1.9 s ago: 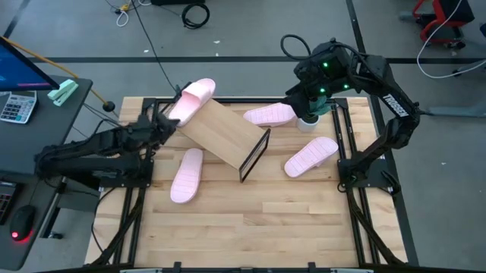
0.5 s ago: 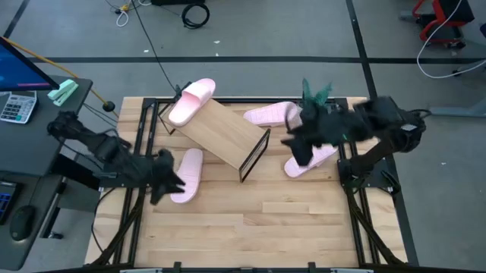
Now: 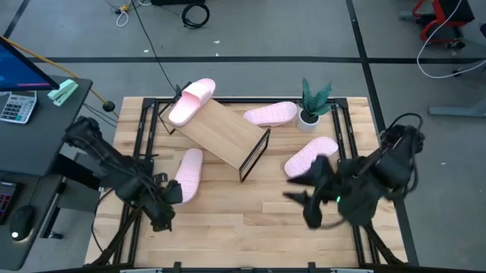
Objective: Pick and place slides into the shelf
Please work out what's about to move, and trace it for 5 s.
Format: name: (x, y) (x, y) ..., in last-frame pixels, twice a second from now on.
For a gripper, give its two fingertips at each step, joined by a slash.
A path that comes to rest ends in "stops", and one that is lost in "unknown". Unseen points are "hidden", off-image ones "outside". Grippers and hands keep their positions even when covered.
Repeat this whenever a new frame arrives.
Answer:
robot's left gripper: (171, 203)/(172, 209) (165, 208)/(167, 215) (168, 205)/(170, 213) (171, 202)/(173, 210) (178, 201)/(180, 208) (185, 196)/(187, 202) (184, 193)/(187, 201) (178, 192)/(180, 205) (176, 192)/(176, 208) (177, 194)/(175, 210) (177, 187)/(176, 201)
robot's right gripper: (283, 194)/(287, 181) (250, 229)/(251, 215) (258, 219)/(259, 205) (263, 215)/(266, 202) (290, 196)/(294, 185) (304, 196)/(309, 185) (302, 196)/(307, 185) (297, 198)/(302, 187) (294, 200)/(299, 189) stops

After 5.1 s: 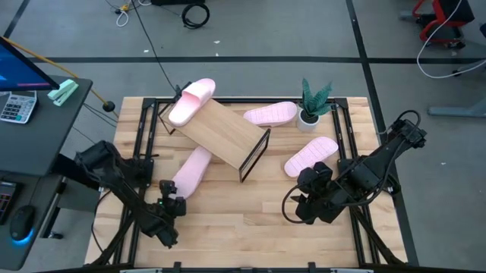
pink slide sandal: (191, 173) (191, 173) (192, 172) (192, 171) (190, 168) (186, 177) (178, 218) (205, 209) (216, 202) (222, 198) (225, 197)
robot's left gripper: (176, 187)/(176, 200) (174, 186)/(177, 198) (179, 188)/(182, 199) (181, 183)/(184, 196) (177, 180)/(180, 188) (169, 189)/(169, 191) (156, 212)/(156, 215) (176, 206)/(176, 209) (188, 195)/(188, 198) (192, 191)/(192, 194) (193, 191)/(194, 194)
robot's right gripper: (292, 198)/(296, 187) (291, 198)/(296, 187) (291, 197)/(296, 187) (291, 198)/(295, 187) (291, 198)/(295, 187) (289, 198)/(293, 188) (277, 208)/(278, 196) (259, 201)/(258, 183) (241, 195)/(240, 179) (218, 200)/(217, 180) (213, 204)/(213, 186)

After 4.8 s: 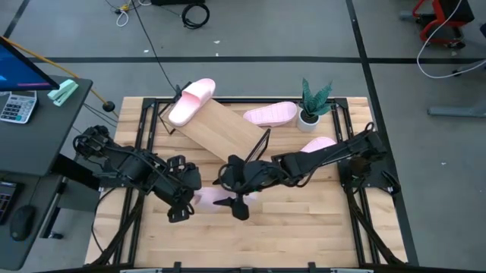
pink slide sandal: (223, 198) (227, 195) (230, 191) (233, 182) (233, 147) (232, 114) (228, 97) (218, 89) (210, 86) (207, 87) (213, 83)
robot's left gripper: (193, 191)/(194, 194) (194, 191)/(194, 194) (198, 186)/(199, 197) (196, 166)/(201, 180) (187, 143)/(191, 150) (178, 131)/(181, 134) (160, 117)/(163, 119) (159, 115)/(162, 116) (159, 117)/(160, 116) (168, 126)/(168, 126) (184, 129)/(186, 128)
robot's right gripper: (213, 204)/(212, 185) (213, 199)/(213, 188) (216, 196)/(216, 189) (228, 176)/(229, 170) (241, 123)/(246, 121) (236, 103)/(240, 103) (238, 90)/(241, 93) (227, 85)/(229, 88) (221, 76)/(224, 78) (211, 80)/(214, 81) (224, 71)/(228, 71)

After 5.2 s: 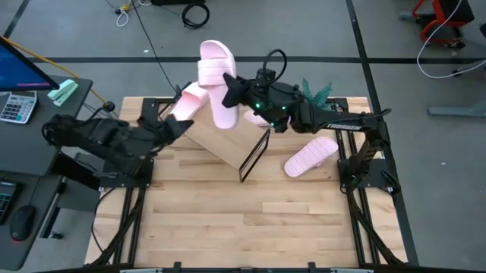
pink slide sandal: (219, 83) (229, 80) (234, 83) (256, 73) (274, 66) (280, 62) (279, 60) (274, 62) (270, 64) (272, 66) (265, 73)
robot's left gripper: (192, 123)/(194, 121) (213, 118)/(214, 118) (212, 126)/(212, 126) (245, 140)/(247, 141) (262, 103)/(261, 103) (270, 104)/(270, 103) (270, 100)/(269, 99) (269, 97)/(268, 96) (269, 97)/(269, 97) (270, 99)/(270, 98) (251, 99)/(252, 98)
robot's right gripper: (225, 73)/(229, 73) (233, 70)/(237, 69) (238, 72)/(242, 70) (247, 72)/(251, 70) (283, 52)/(286, 50) (287, 54)/(290, 53) (290, 50)/(292, 50) (279, 56)/(282, 55) (278, 55)/(281, 55) (277, 59)/(284, 57) (293, 59)/(300, 56)

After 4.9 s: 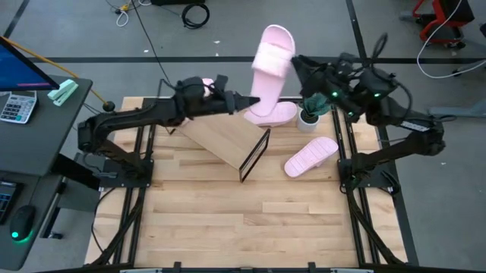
pink slide sandal: (271, 71) (241, 83) (223, 97) (213, 105) (213, 105) (213, 106) (212, 108) (212, 110) (211, 112) stops
robot's left gripper: (258, 98)/(259, 98) (226, 107)/(227, 106) (203, 114)/(206, 114) (196, 118)/(199, 119) (193, 121)/(196, 122) (193, 119)/(196, 120) (198, 121)/(202, 122) (196, 122)/(199, 123) (193, 122)/(199, 124) (192, 121)/(200, 124) (196, 120)/(203, 124)
robot's right gripper: (290, 60)/(297, 57) (293, 61)/(301, 57) (288, 68)/(296, 64) (284, 70)/(292, 66) (279, 73)/(286, 69) stops

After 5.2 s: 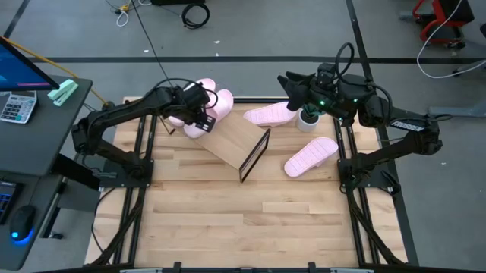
robot's left gripper: (198, 119)/(205, 122) (202, 101)/(207, 104) (210, 121)/(214, 124) (214, 135)/(217, 139) (218, 145)/(220, 149) (225, 147)/(226, 150) (242, 142)/(244, 147) stops
robot's right gripper: (278, 77)/(285, 73) (282, 84)/(290, 79) (292, 114)/(301, 109) (313, 130)/(324, 126) (317, 141)/(328, 140) (319, 144)/(331, 144) (330, 144)/(341, 144) (329, 148)/(340, 151) (331, 142)/(341, 145) (332, 138)/(342, 141) (332, 139)/(343, 141)

